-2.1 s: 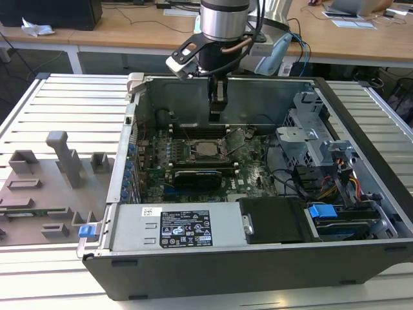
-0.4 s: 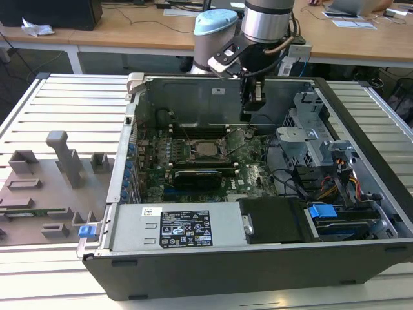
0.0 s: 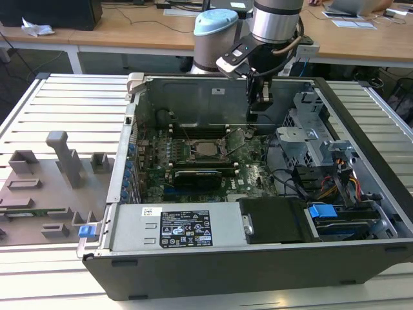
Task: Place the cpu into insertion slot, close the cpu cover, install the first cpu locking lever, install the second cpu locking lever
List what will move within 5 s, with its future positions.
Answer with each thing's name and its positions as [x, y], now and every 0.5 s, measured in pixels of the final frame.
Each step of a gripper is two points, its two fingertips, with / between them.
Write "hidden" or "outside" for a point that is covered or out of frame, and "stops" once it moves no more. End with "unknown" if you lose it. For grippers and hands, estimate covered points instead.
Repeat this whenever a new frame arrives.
gripper: [249, 121]/[249, 121] [255, 121]/[255, 121] [259, 121]/[259, 121] [259, 124]/[259, 124] [258, 126]/[258, 126] [258, 128]/[258, 127] [257, 129]/[257, 129] [256, 132]/[256, 132] [256, 135]/[255, 135] [255, 139]/[255, 138] [252, 140]/[252, 140]

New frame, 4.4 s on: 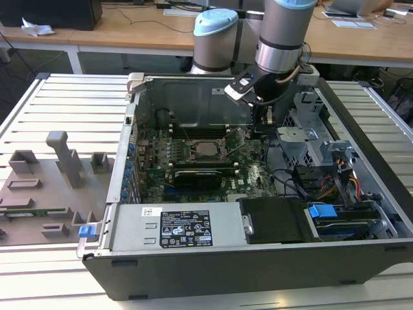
metal CPU socket cover: [233, 141] [232, 141] [232, 141] [229, 139] [226, 139] [223, 138] [218, 140] [214, 144] [209, 147] stops
gripper: [255, 138]/[255, 138] [253, 140]/[253, 140] [248, 140]/[248, 140] [242, 140]/[242, 140] [237, 140]/[237, 140] [231, 140]/[231, 140] [228, 140]/[227, 140] [225, 140]/[225, 140] [223, 140]/[223, 140] [220, 140]/[220, 140] [218, 140]/[218, 140]

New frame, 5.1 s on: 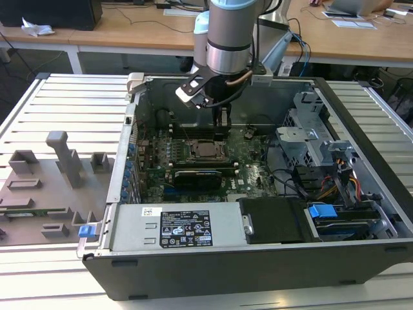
gripper: [218, 140]/[218, 140] [214, 140]/[214, 140] [211, 140]/[211, 140] [207, 141]/[207, 141] [200, 144]/[200, 144] [195, 148]/[195, 148] [193, 150]/[193, 150] [199, 150]/[199, 150] [205, 148]/[205, 148] [206, 144]/[206, 144] [206, 141]/[206, 141]

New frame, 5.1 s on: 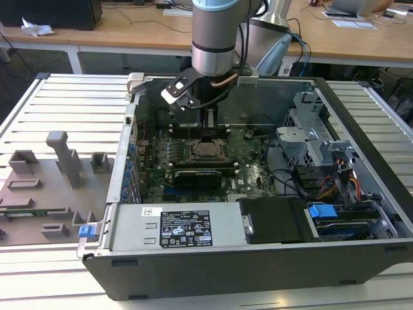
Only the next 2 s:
gripper: [206, 141]/[206, 141] [207, 140]/[207, 140] [207, 137]/[207, 137] [207, 134]/[207, 134] [207, 133]/[207, 133]

